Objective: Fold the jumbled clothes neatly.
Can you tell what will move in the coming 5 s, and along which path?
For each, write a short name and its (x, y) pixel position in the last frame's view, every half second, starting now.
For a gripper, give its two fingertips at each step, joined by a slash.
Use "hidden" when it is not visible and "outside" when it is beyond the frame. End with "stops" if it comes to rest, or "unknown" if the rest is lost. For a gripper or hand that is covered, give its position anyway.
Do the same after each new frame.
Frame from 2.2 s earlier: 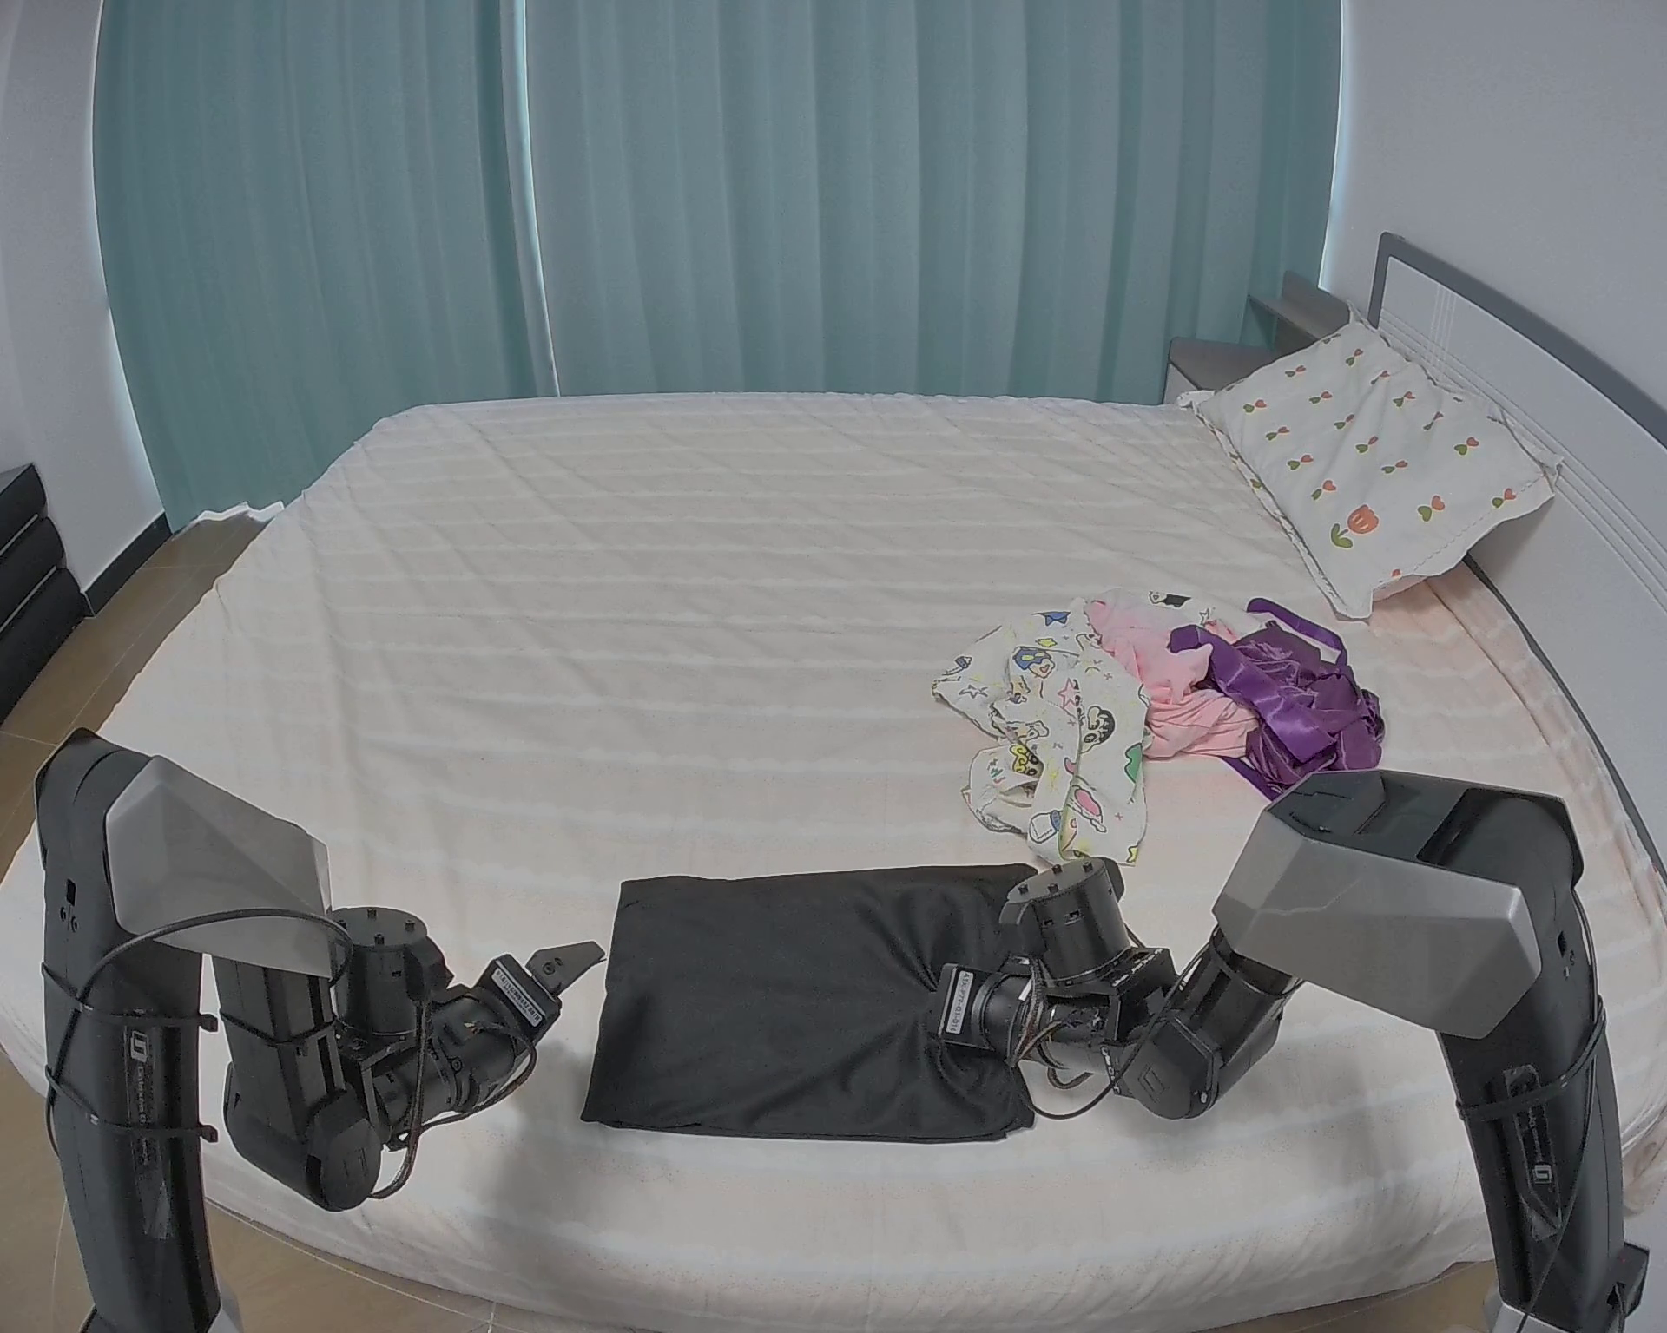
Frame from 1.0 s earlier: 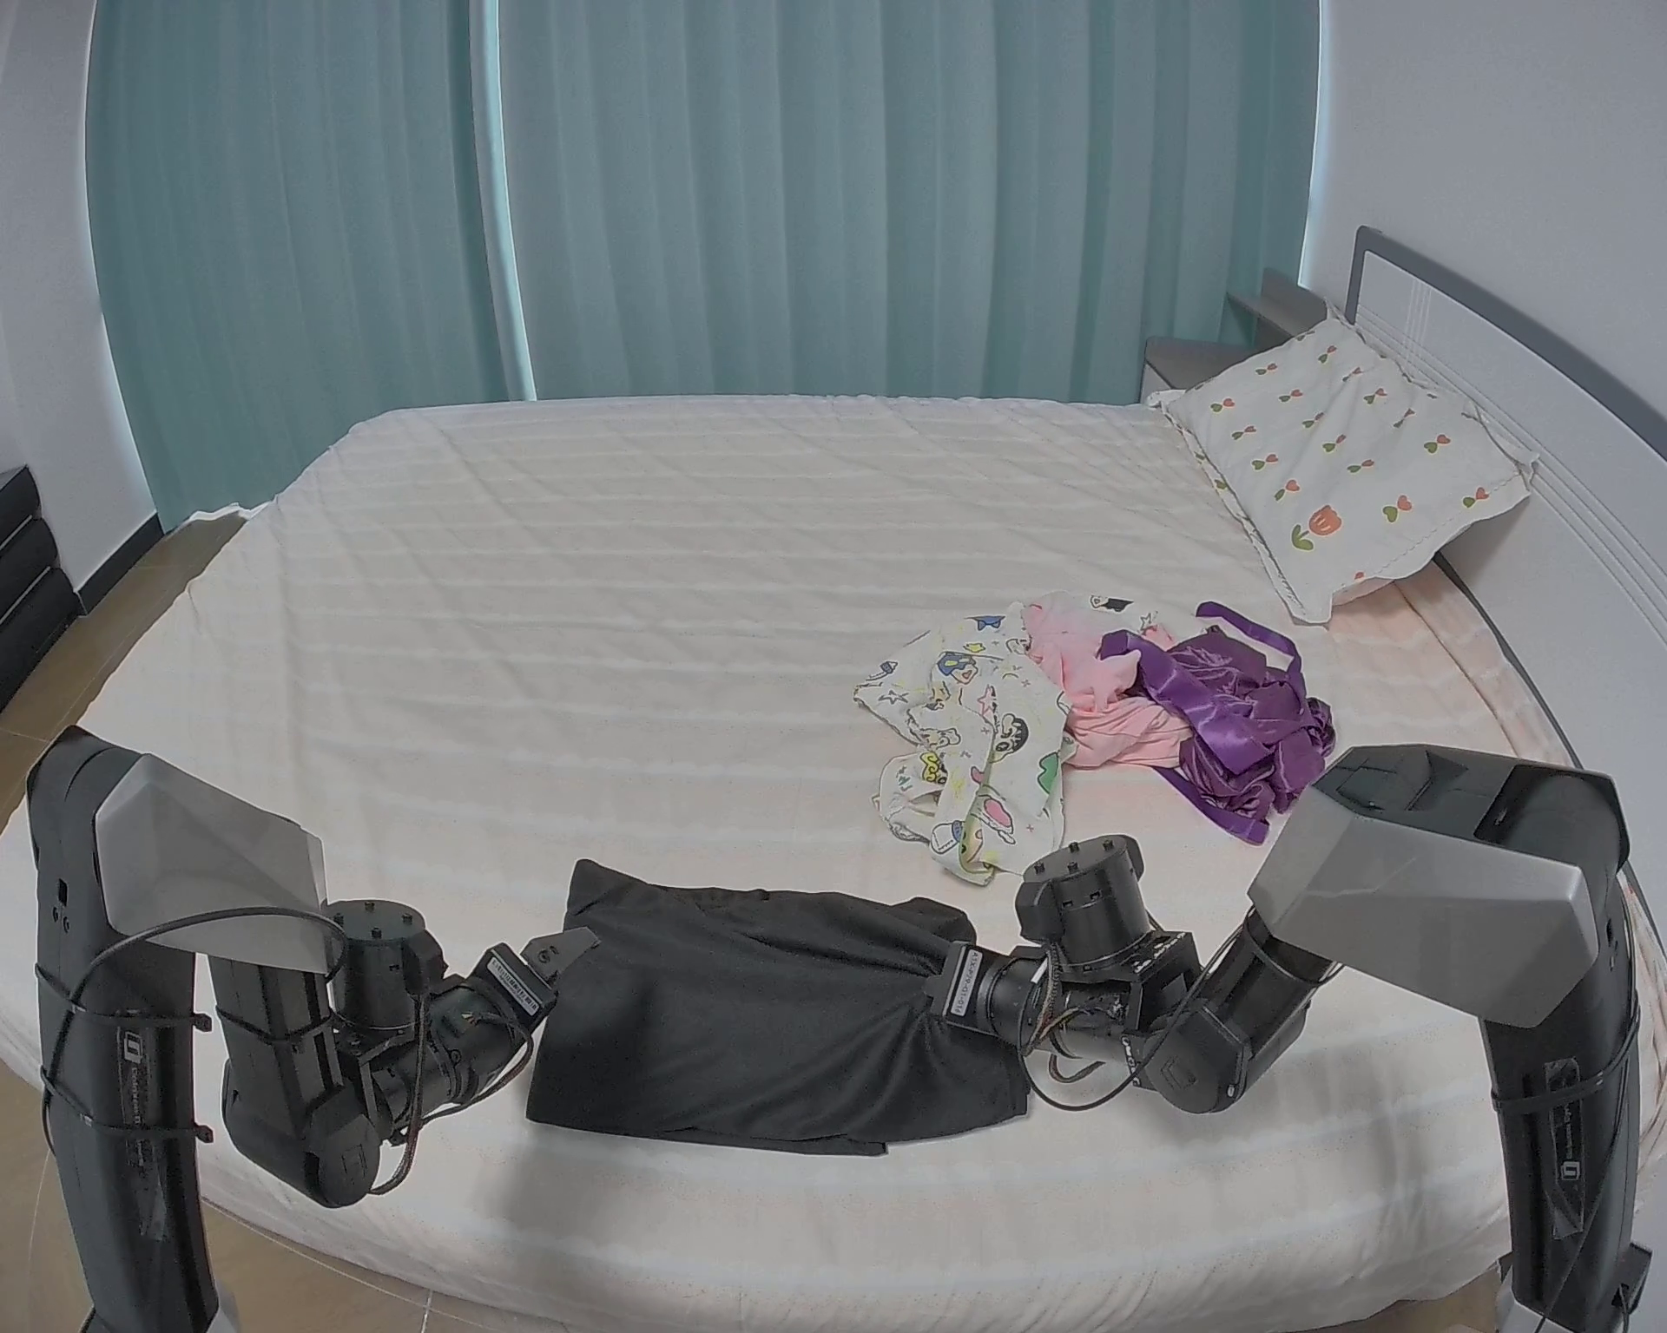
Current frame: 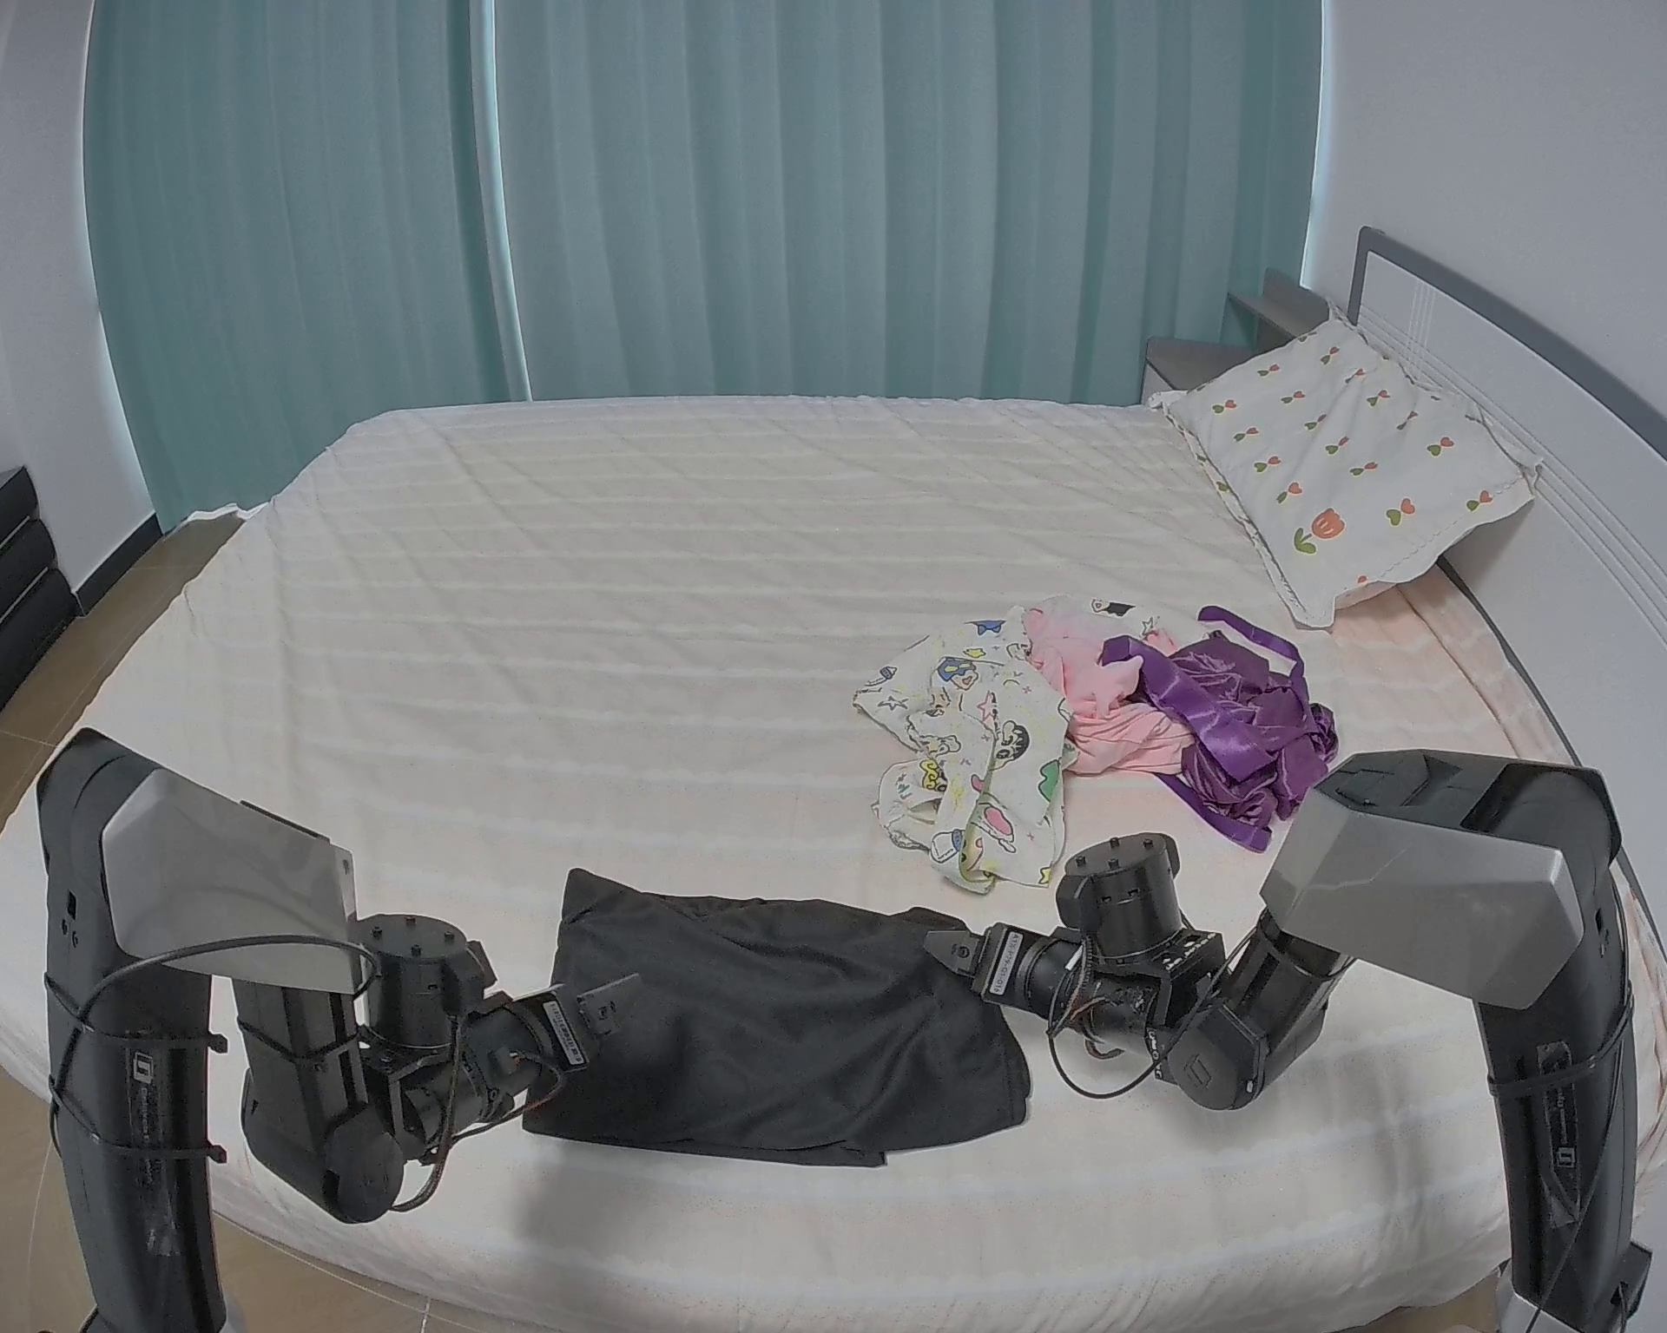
black garment: (771, 1023) (770, 1023) (763, 1023) (741, 1021) (737, 1021) (732, 1021) (732, 1021) (729, 1022) (722, 1025) (706, 1024) (695, 1022)
robot's left gripper: (533, 1009)/(632, 980) (548, 1015)/(653, 1010) (549, 998)/(554, 998) (502, 994)/(508, 992) (466, 1006)/(546, 958) (498, 1002)/(584, 972) (554, 990)/(597, 978) (561, 990)/(567, 989) (528, 981)/(534, 979) (506, 967)/(512, 965) (486, 965)/(492, 963)
robot's right gripper: (936, 935)/(1035, 965) (951, 933)/(1048, 964) (955, 935)/(1052, 966) (956, 937)/(1053, 968) (971, 920)/(1065, 957) (1052, 902)/(1137, 948) (1074, 903)/(1148, 959) (1086, 913)/(1155, 972) (1092, 918)/(1162, 978) stops

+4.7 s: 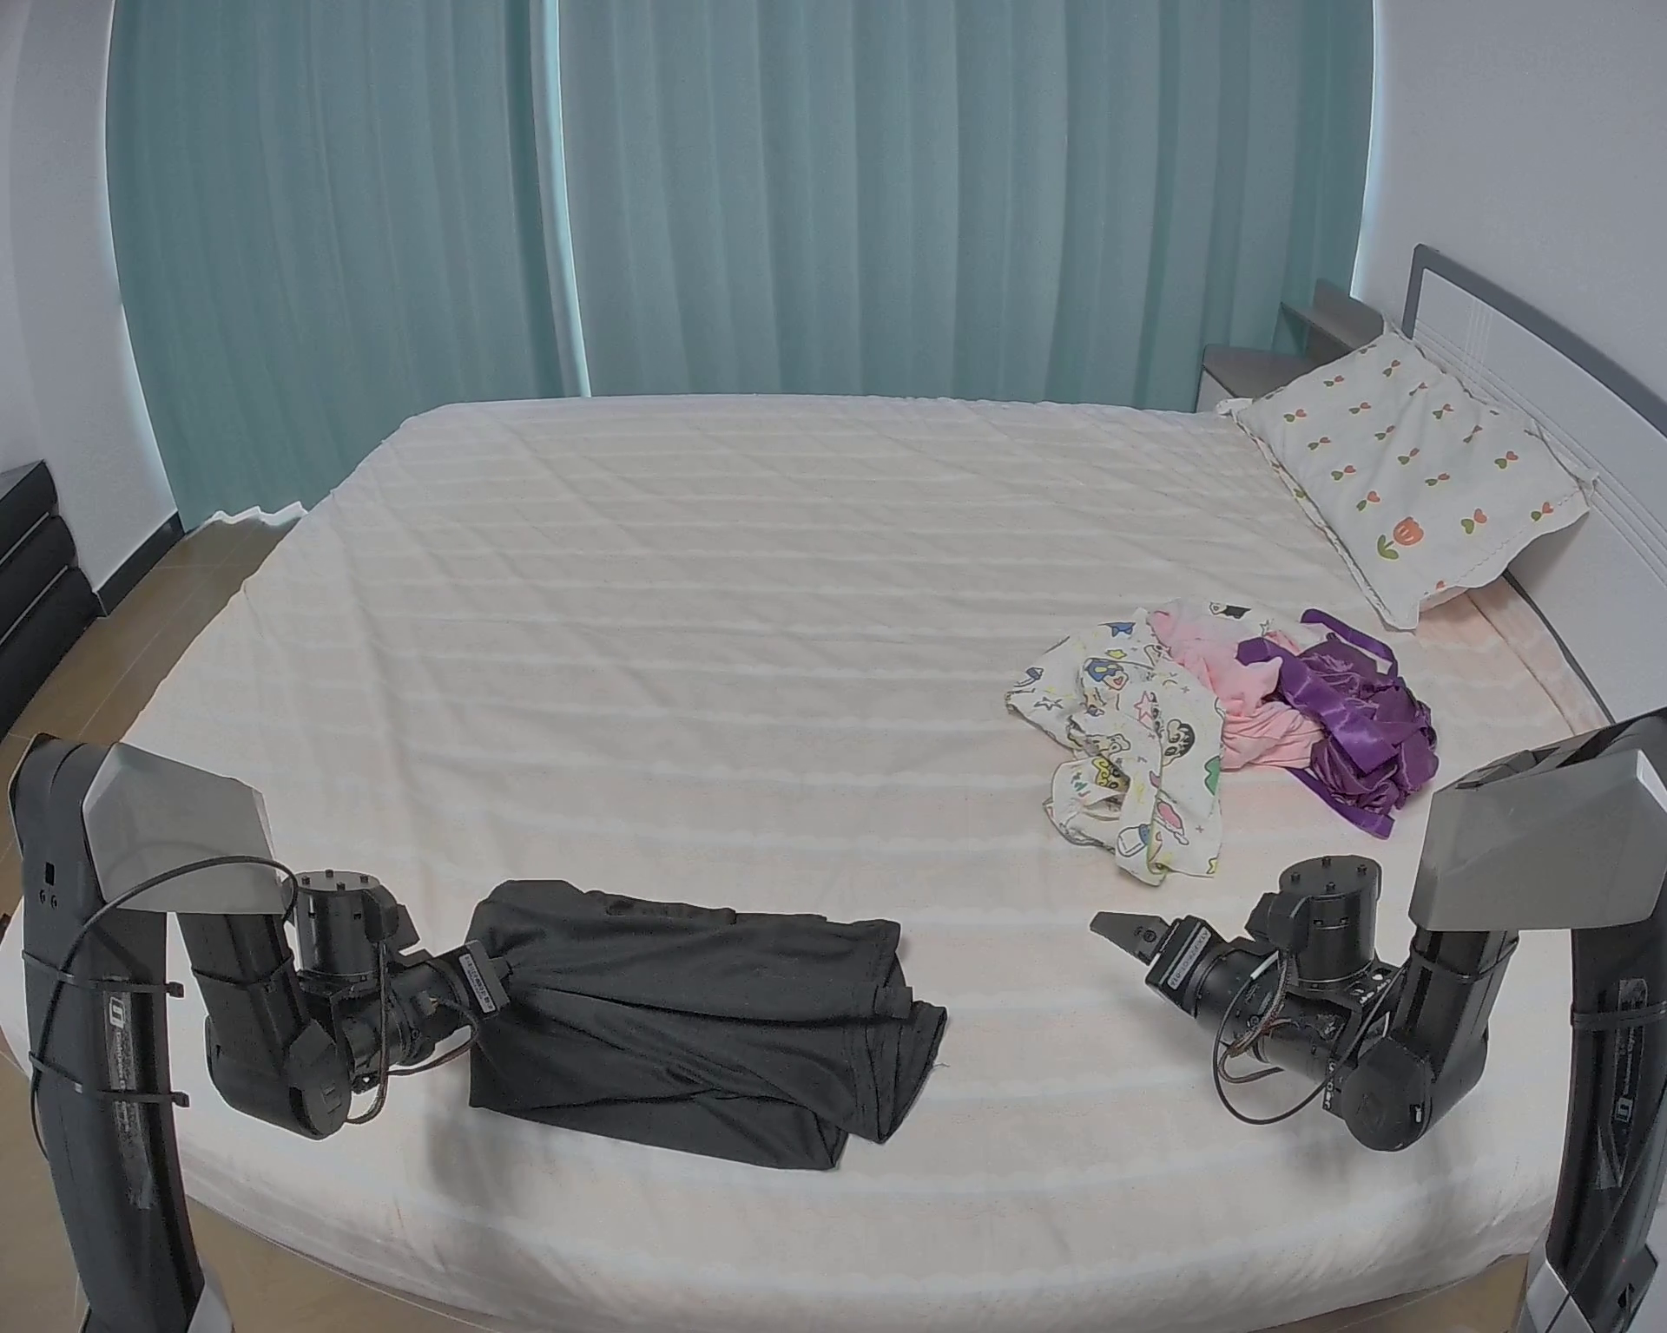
robot's left gripper: (495, 966)/(500, 963) (485, 968)/(491, 966) (446, 997)/(528, 960) (440, 1015)/(498, 940) (436, 1028)/(495, 952) (437, 1032)/(496, 956) (437, 1032)/(496, 957) (438, 1036)/(498, 961) stops
robot's right gripper: (1101, 918)/(1169, 979) (1103, 919)/(1171, 979) (1102, 920)/(1170, 980) (986, 888)/(1069, 945) (851, 934)/(946, 968) (841, 927)/(930, 956) (890, 932)/(900, 934) (933, 893)/(938, 895) (915, 865)/(995, 899) (898, 965)/(992, 988) (875, 987)/(974, 1005)

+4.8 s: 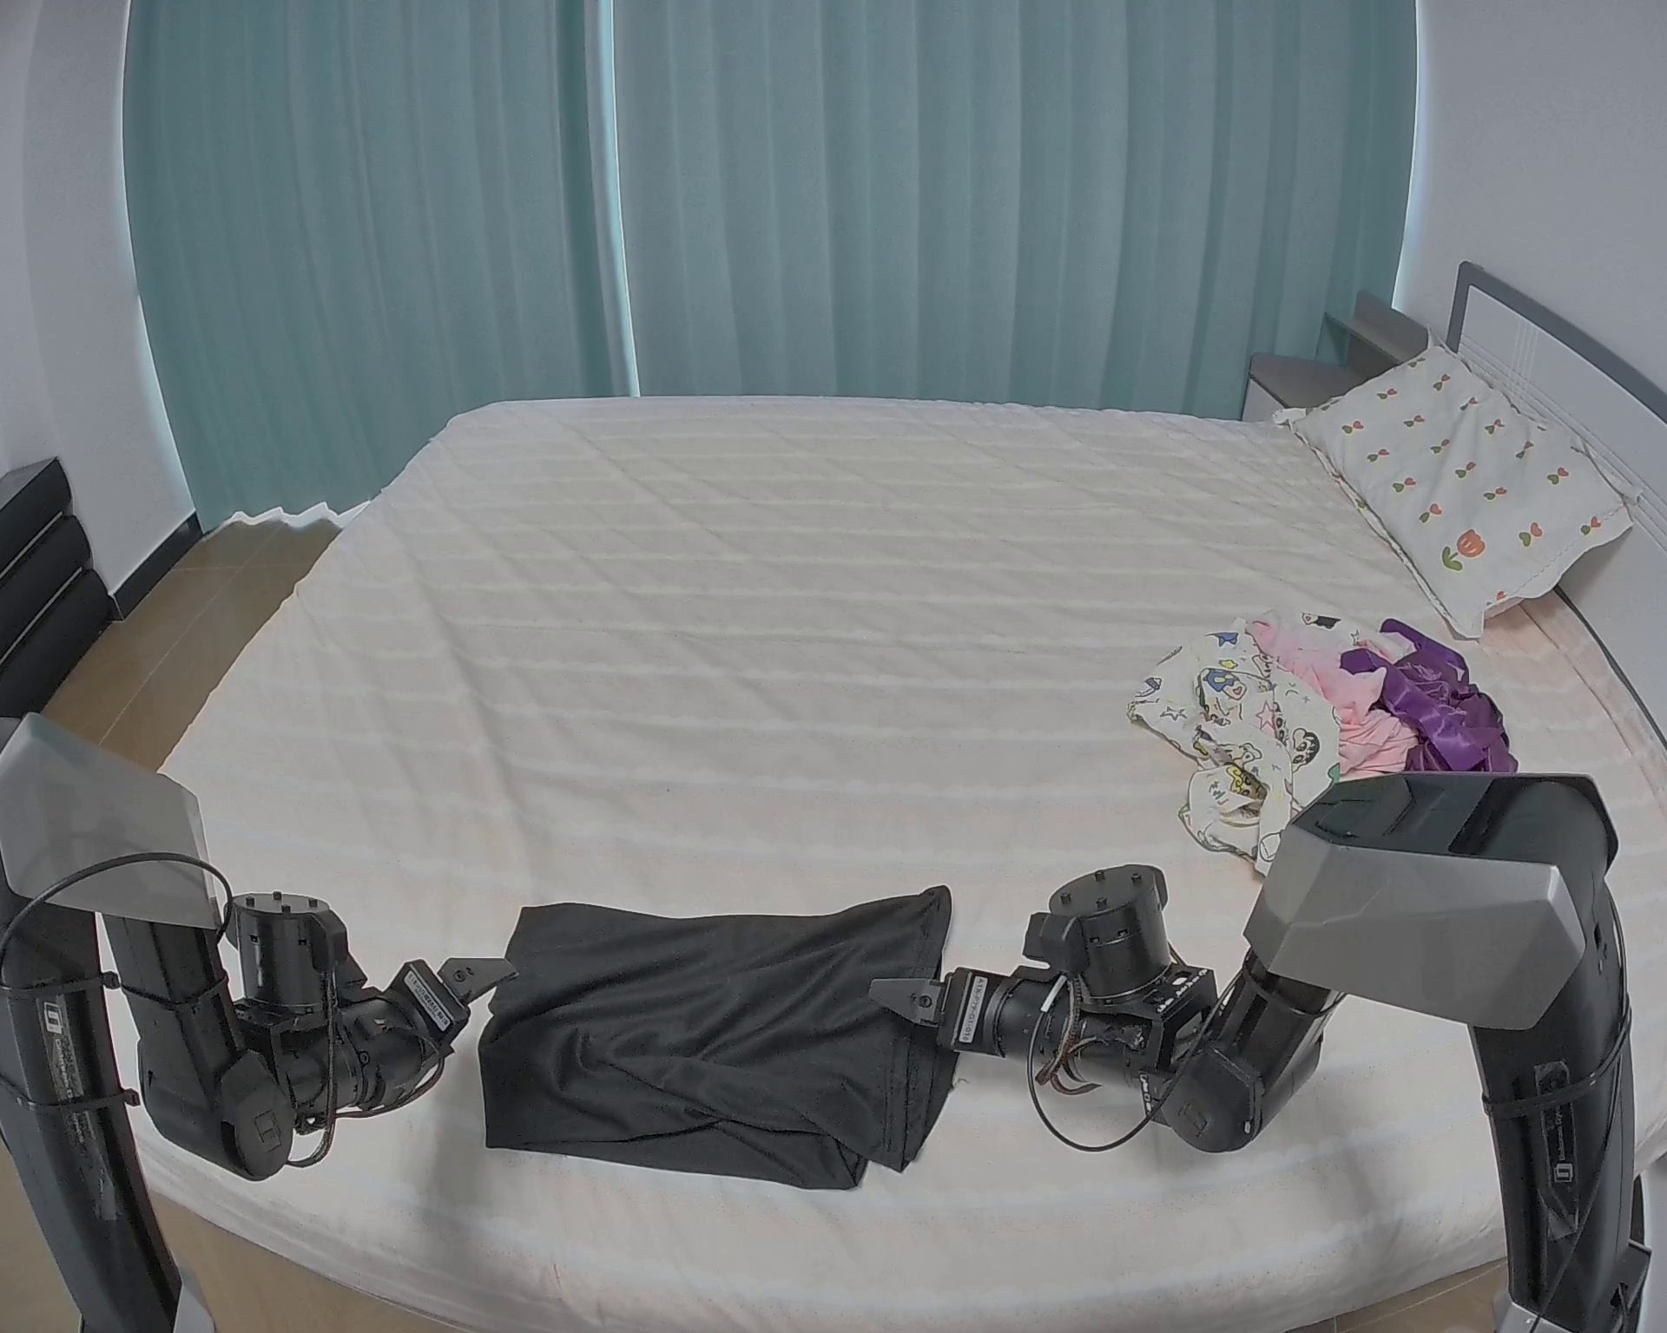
black garment: (719, 1039) (728, 1016) (740, 998) (770, 1005) (800, 1011) (820, 1015) stops
robot's left gripper: (446, 1044)/(507, 969) (449, 1046)/(510, 972) (440, 1035)/(498, 959) (434, 1033)/(492, 957) (434, 1034)/(493, 958) (435, 1035)/(493, 960) (436, 1037)/(494, 962) (433, 1032)/(491, 956) (397, 950)/(457, 873) (267, 881)/(325, 811) (160, 1004)/(205, 972)
robot's right gripper: (881, 982)/(979, 1001) (862, 999)/(963, 1016) (848, 1020)/(950, 1033) (892, 1054)/(998, 1058) (974, 1092)/(986, 1091) (1022, 1106)/(1027, 1105) (1053, 1108)/(1059, 1106) (1025, 1101)/(1137, 1079) (1144, 950)/(1251, 971) (1421, 829)/(1507, 860) (1595, 928)/(1652, 945)

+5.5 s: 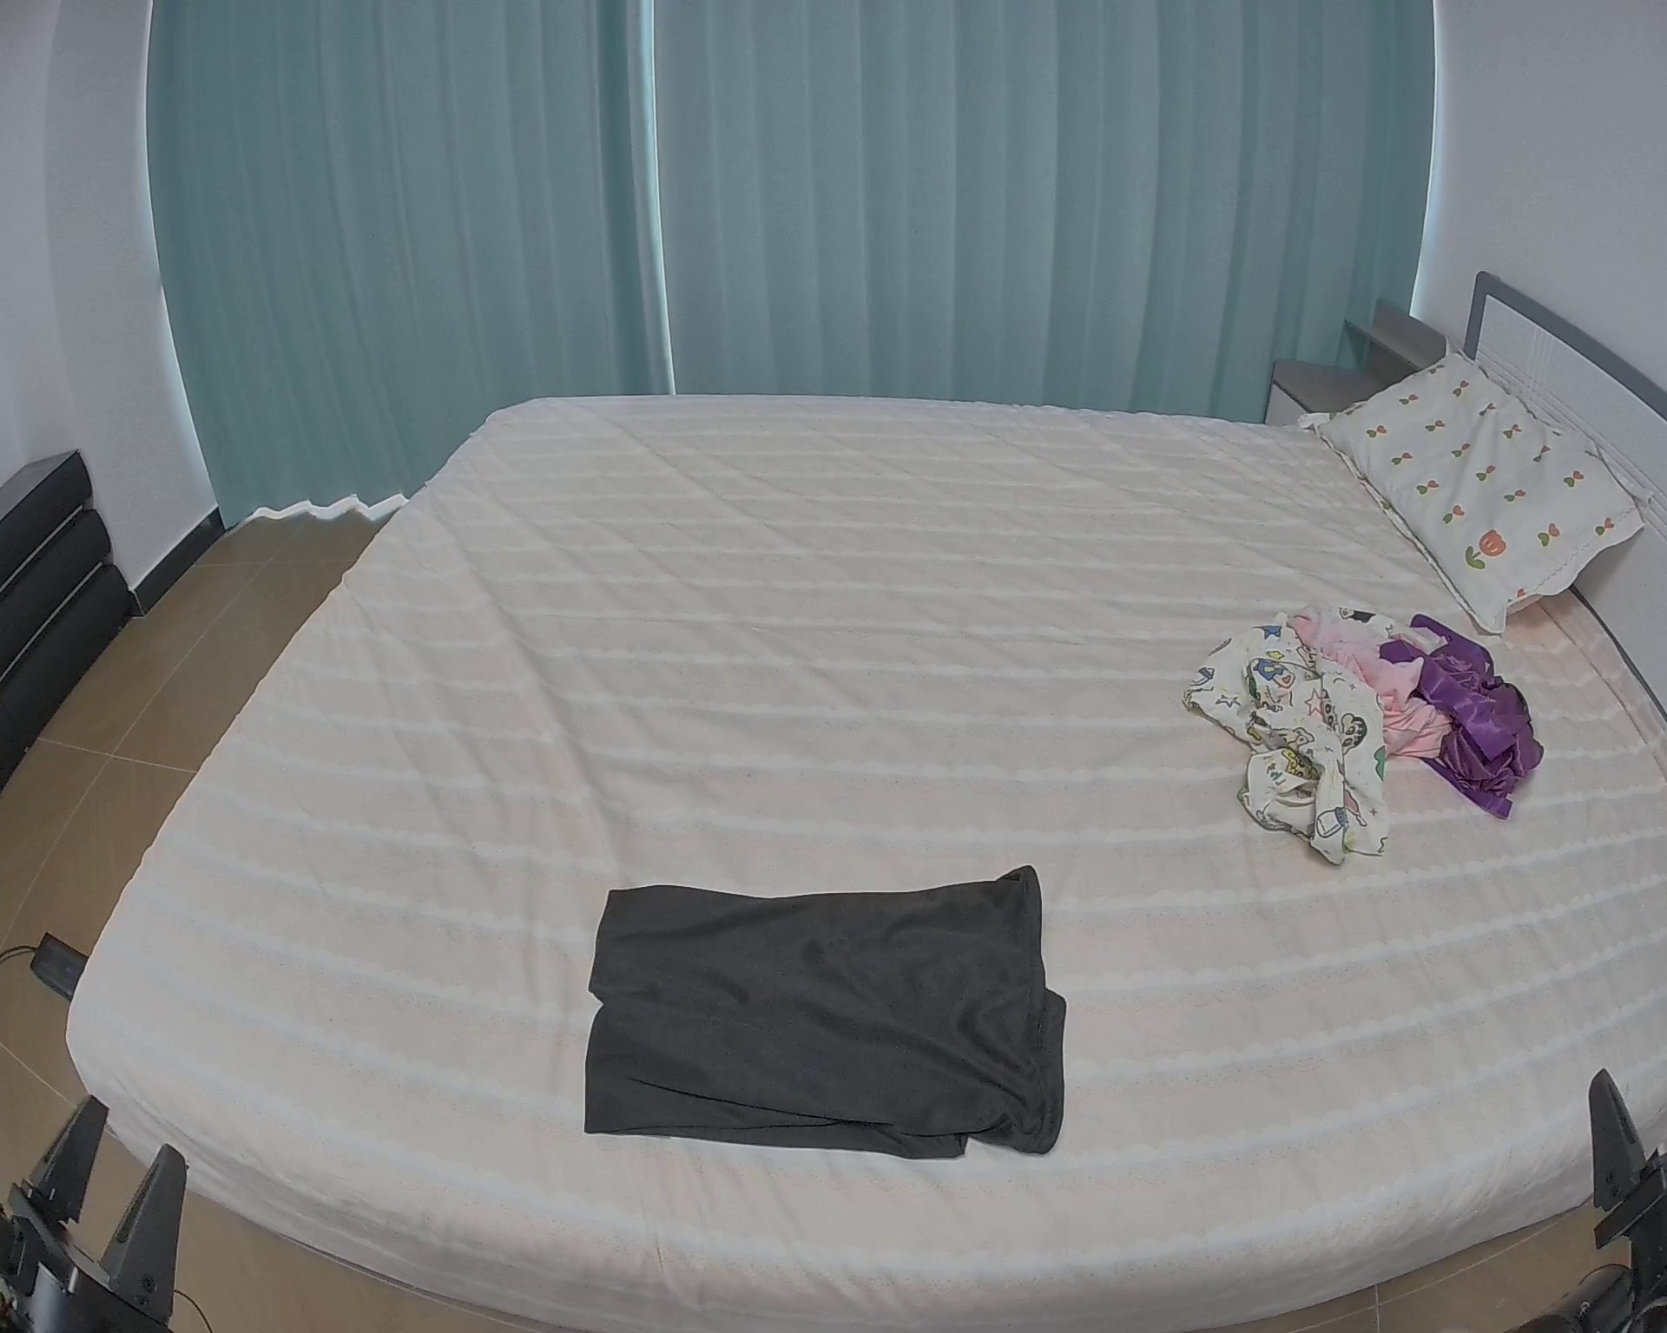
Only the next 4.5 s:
robot's left gripper: (100, 1102)/(172, 1150) (38, 1090)/(148, 1133) (17, 1086)/(130, 1124) (39, 1085)/(162, 1144) (75, 1101)/(201, 1177) (98, 1116)/(219, 1194) stops
robot's right gripper: (1603, 1070)/outside (1616, 1071)/outside (1611, 1077)/outside (1602, 1085)/outside (1568, 1121)/(1660, 1058) (1555, 1134)/(1646, 1074) (1557, 1132)/(1645, 1075) (1563, 1125)/(1650, 1070) stops

